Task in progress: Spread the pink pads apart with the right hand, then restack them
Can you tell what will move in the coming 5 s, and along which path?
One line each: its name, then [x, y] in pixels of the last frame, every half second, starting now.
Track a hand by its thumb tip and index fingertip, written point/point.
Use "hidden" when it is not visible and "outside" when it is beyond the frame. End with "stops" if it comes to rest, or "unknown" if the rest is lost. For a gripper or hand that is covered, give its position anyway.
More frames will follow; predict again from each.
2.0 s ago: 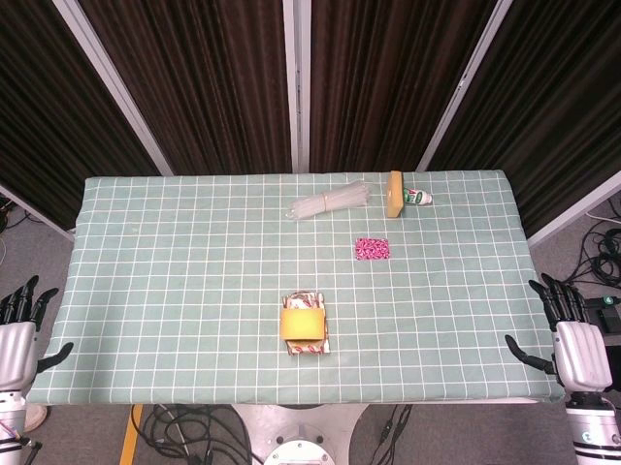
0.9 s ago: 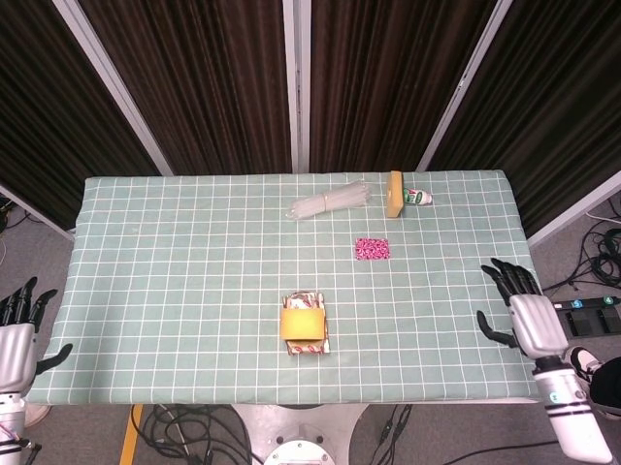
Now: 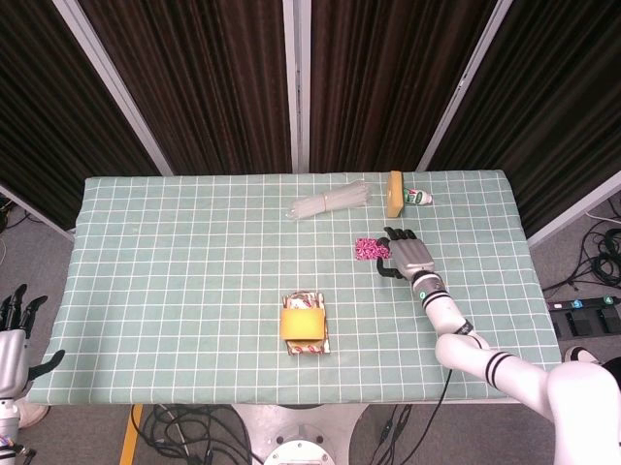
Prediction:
pink patterned pad: [373, 249] [373, 249] [374, 263] [378, 277] stops
pink patterned pad: hidden hidden [373, 254] [374, 256] [374, 256] [374, 256] [374, 257] [399, 259] [409, 261] stops
right robot hand: [379, 260]/[378, 242] [368, 258]/[369, 242] [371, 272]/[371, 256] [380, 287]/[378, 271] [378, 270]/[378, 254] [369, 266]/[369, 251] [370, 269]/[369, 254] [395, 270]/[397, 254] [410, 269]/[411, 252] [402, 270]/[401, 239] [392, 261]/[386, 230]

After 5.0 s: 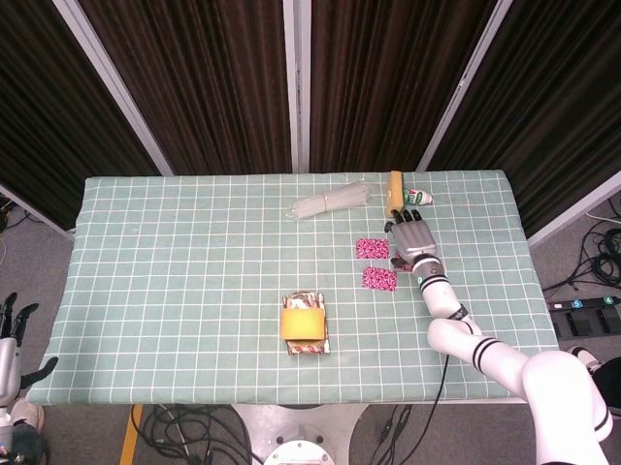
pink patterned pad: [373, 249] [373, 249] [373, 249] [373, 249] [375, 244] [379, 255] [384, 277] stops
right robot hand: [392, 261]/[386, 230] [380, 261]/[376, 233] [377, 261]/[372, 236] [376, 261]/[371, 237] [379, 256]/[376, 232] [384, 266]/[381, 242] [391, 290]/[388, 264] [378, 290]/[376, 264] [381, 290]/[380, 264] [384, 289]/[383, 259] [406, 276]/[408, 245]

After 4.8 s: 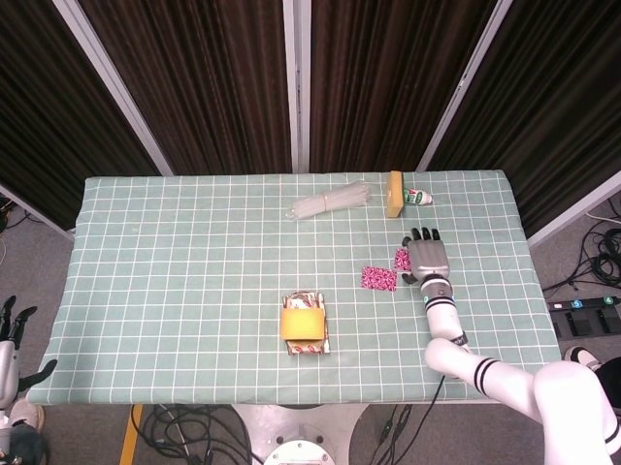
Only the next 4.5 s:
pink patterned pad: [411, 262] [411, 262] [411, 262] [411, 259] [390, 267] [378, 274] [378, 277] stops
left robot hand: [56, 360]/[37, 308] [54, 361]/[35, 309] [54, 361]/[35, 309] [55, 361]/[36, 308] [54, 362]/[34, 309] [53, 362]/[33, 310] [53, 362]/[33, 310] [54, 362]/[34, 309] [58, 359]/[40, 306] [66, 354]/[49, 301]
right robot hand: [404, 276]/[405, 244] [409, 275]/[412, 246] [408, 275]/[411, 247] [408, 272]/[411, 245] [389, 281]/[388, 253] [377, 288]/[374, 261] [377, 291]/[373, 265] [379, 292]/[375, 261] [418, 282]/[420, 237] [463, 315]/[471, 261]

